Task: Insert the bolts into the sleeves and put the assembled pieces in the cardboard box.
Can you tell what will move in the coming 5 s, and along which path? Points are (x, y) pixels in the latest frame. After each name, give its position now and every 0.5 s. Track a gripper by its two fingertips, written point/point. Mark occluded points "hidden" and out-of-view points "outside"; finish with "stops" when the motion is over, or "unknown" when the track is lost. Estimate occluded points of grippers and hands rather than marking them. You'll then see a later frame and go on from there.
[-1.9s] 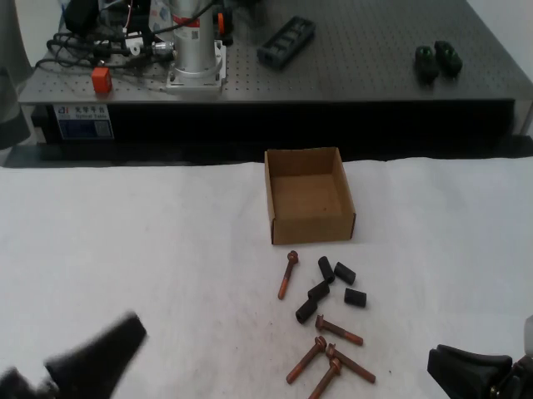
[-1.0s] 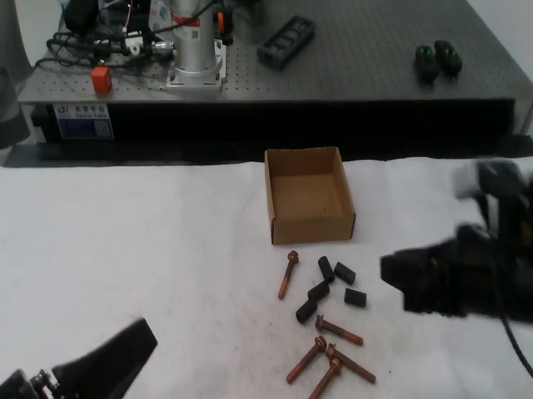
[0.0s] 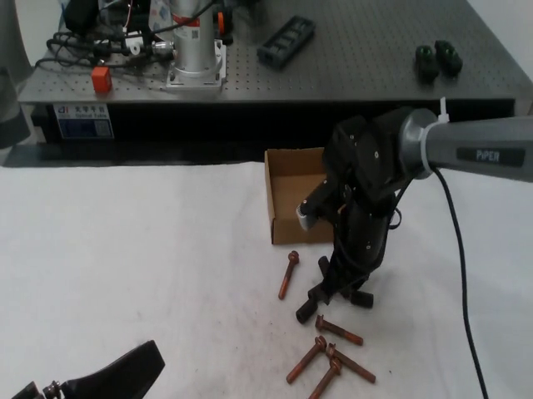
rusty bolt: (288, 274) (288, 274) (288, 274) (288, 274) (288, 274) (288, 274) (288, 274) (293, 264) (306, 238) (320, 208) (331, 179)
black sleeve: hidden hidden (375, 214) (375, 215) (378, 207) (415, 212) (474, 232) (491, 263) (445, 311) (389, 335) (327, 272)
left gripper: (153, 346)/(160, 357) (153, 346)/(160, 357) (155, 352)/(162, 362) (157, 357)/(163, 368) (149, 345)/(159, 356) (185, 318)/(201, 322) (253, 286)/(274, 280) (299, 256)/(319, 247) (309, 227)/(322, 228) (321, 194)/(328, 202) (336, 162)/(338, 170)
right gripper: (326, 295)/(348, 291) (344, 241)/(365, 237) (355, 200)/(375, 198) (354, 206)/(375, 208) (359, 202)/(378, 208) (401, 211)/(416, 214) (465, 241)/(476, 234) (485, 278)/(493, 266) (440, 326)/(447, 315) (385, 350)/(391, 340) (323, 287)/(329, 277)

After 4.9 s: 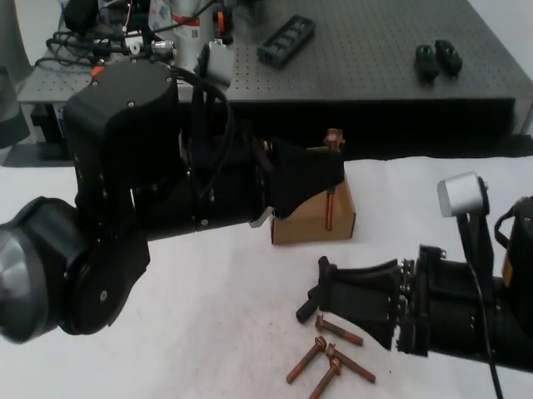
rusty bolt: (331, 179) (331, 178) (336, 167) (340, 156) (344, 145) (320, 192) hidden hidden hidden (318, 201) (318, 201)
rusty bolt: (306, 359) (306, 359) (306, 359) (306, 359) (306, 359) (306, 359) (306, 359) (306, 359) (306, 359) (306, 359) (306, 320)
black sleeve: (327, 278) (328, 244) (333, 209) (338, 175) (342, 140) (319, 188) hidden hidden hidden (316, 198) (316, 198)
black sleeve: (326, 269) (326, 269) (326, 269) (326, 269) (326, 269) (326, 269) (326, 269) (326, 270) (335, 263) (386, 220) (406, 263)
left gripper: (336, 162)/(338, 170) (336, 160)/(338, 169) (313, 187)/(323, 201) (290, 214)/(309, 234) (266, 241)/(294, 267) (261, 255)/(283, 282) (259, 256)/(279, 283) (258, 255)/(278, 282) (264, 269)/(286, 293) (292, 339)/(322, 351) (301, 313)/(326, 323)
right gripper: (323, 294)/(329, 284) (322, 259)/(329, 250) (325, 222)/(334, 213) (328, 185)/(340, 175) (331, 148)/(345, 138) (302, 183)/(322, 189) (296, 227)/(319, 237) (297, 264)/(322, 275) (310, 258)/(335, 268) (370, 216)/(388, 224) (395, 266)/(409, 267)

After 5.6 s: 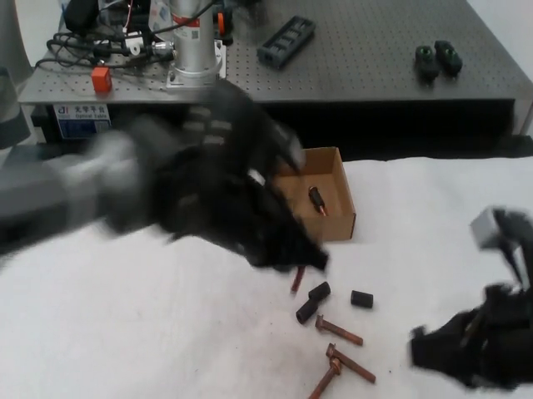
rusty bolt: (318, 201) hidden hidden (318, 201) (318, 201) (324, 201) (334, 199) stops
rusty bolt: (305, 261) (322, 203) (327, 192) (345, 203) (327, 156) (310, 190) (305, 203) stops
black sleeve: (316, 198) hidden hidden (316, 198) (316, 198) (323, 198) (333, 195) stops
black sleeve: (420, 340) (344, 296) (324, 243) (344, 201) (326, 150) (308, 187) (303, 199) stops
black sleeve: (361, 299) hidden (361, 299) (361, 299) (361, 299) (361, 299) (361, 299) (361, 299) (361, 301) (364, 293) (375, 237)
left gripper: (306, 253)/(320, 263) (325, 190)/(330, 199) (331, 178)/(335, 187) (298, 192)/(338, 213) (275, 274)/(306, 302) (265, 301)/(288, 330) (263, 303)/(284, 332) (262, 303)/(283, 332) (261, 304)/(282, 333) (268, 314)/(288, 345) (311, 341)/(326, 384)
right gripper: (415, 354)/(423, 343) (340, 312)/(347, 302) (318, 260)/(325, 250) (338, 212)/(345, 203) (312, 159)/(329, 151) (291, 178)/(312, 188) (315, 148)/(330, 160) (336, 263)/(353, 270) (338, 306)/(357, 310) (342, 297)/(363, 298) (355, 239)/(376, 240)

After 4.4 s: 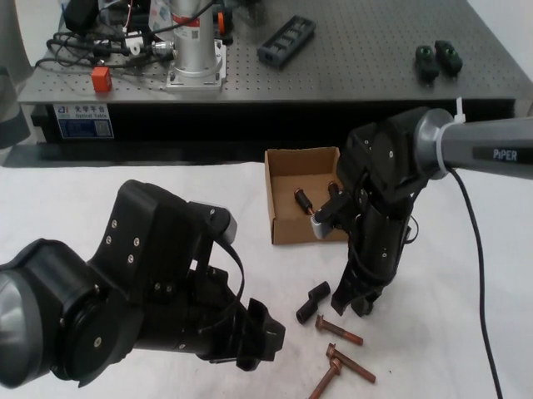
rusty bolt: (325, 381) (325, 381) hidden (323, 378) (335, 236) (345, 208) (347, 203) (348, 198) (349, 196) (356, 169) (337, 188)
black sleeve: (362, 304) (373, 248) hidden (476, 249) (393, 330) (350, 286) (344, 265) (344, 254) (345, 236) (356, 170) (336, 183)
left gripper: (259, 309)/(281, 337) (303, 336)/(318, 376) (319, 379)/(340, 396) (326, 378)/(348, 391) (335, 231)/(344, 240) (346, 199)/(351, 207) (349, 194)/(354, 203) (350, 189)/(355, 198) (351, 187)/(356, 196) (301, 205)/(333, 222) (272, 241)/(298, 261)
right gripper: (339, 308)/(361, 309) (352, 250)/(373, 252) (401, 217)/(420, 210) (460, 258)/(471, 242) (388, 346)/(396, 334) (344, 302)/(351, 292) (338, 281)/(344, 271) (338, 269)/(344, 260) (339, 249)/(345, 240) (348, 178)/(358, 168) (318, 179)/(339, 183)

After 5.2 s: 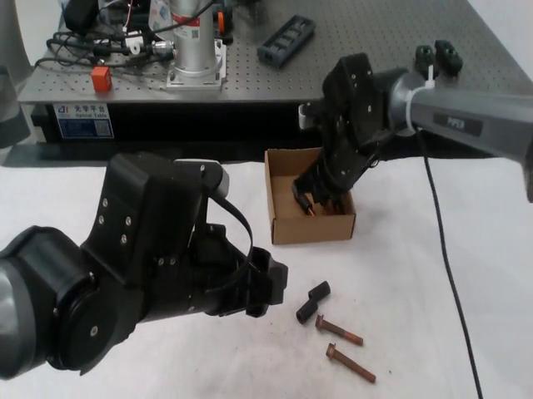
rusty bolt: (339, 331) (339, 331) (339, 331) (340, 330) (357, 324) (413, 317) (440, 318) (402, 265) (352, 190) (342, 185) (334, 199)
black sleeve: (306, 311) (306, 311) (306, 311) (306, 311) (306, 311) (306, 311) (306, 311) (307, 255) (324, 237) (328, 241) (327, 227)
left gripper: (263, 257)/(284, 277) (259, 265)/(277, 288) (261, 290)/(270, 313) (262, 299)/(269, 321) (268, 310)/(278, 331) (291, 313)/(314, 327) (301, 314)/(325, 326) (303, 262)/(319, 280) (321, 248)/(329, 260) (326, 252)/(333, 262) (324, 236)/(331, 247)
right gripper: (302, 188)/(327, 199) (312, 136)/(326, 150) (315, 336)/(334, 334) (311, 337)/(334, 332) (333, 330)/(358, 320) (391, 320)/(414, 310) (420, 320)/(441, 311) (395, 261)/(406, 253) (351, 182)/(358, 173) (340, 177)/(347, 167) (341, 194)/(347, 185)

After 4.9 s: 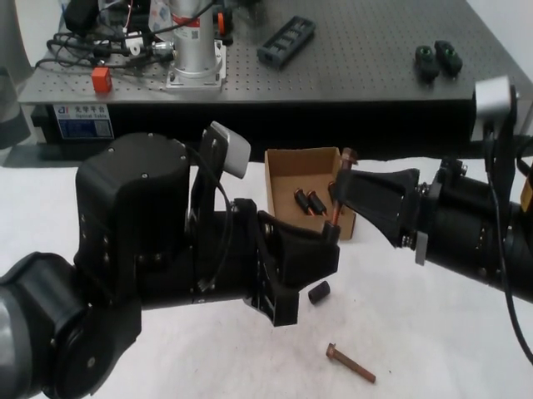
rusty bolt: (340, 198) (310, 204) (298, 183) (286, 200) (279, 200) (278, 200) hidden hidden hidden hidden (289, 201)
rusty bolt: (351, 363) (351, 363) (351, 363) (351, 363) (351, 363) (362, 355) (421, 311) (456, 340) (464, 353) (445, 307) (422, 248)
black sleeve: (330, 237) (314, 186) (301, 175) (287, 194) (278, 193) (277, 193) hidden hidden hidden hidden hidden
black sleeve: (319, 293) (319, 293) (319, 293) (319, 293) (319, 293) (319, 293) (319, 293) (317, 290) (317, 291) (322, 255) (328, 210)
left gripper: (327, 247)/(334, 258) (311, 193)/(318, 202) (299, 179)/(312, 186) (285, 187)/(313, 196) (275, 161)/(314, 153) (264, 169)/(299, 157) (315, 244)/(346, 251) (318, 282)/(348, 294) (316, 294)/(342, 305) (319, 259)/(340, 270) (323, 215)/(338, 224)
right gripper: (337, 189)/(344, 180) (354, 217)/(361, 205) (399, 322)/(429, 299) (401, 376)/(438, 351) (357, 382)/(385, 378) (339, 373)/(368, 358) (400, 323)/(424, 309) (440, 354)/(457, 335) (447, 367)/(464, 347) (432, 316)/(446, 300) (414, 251)/(424, 240)

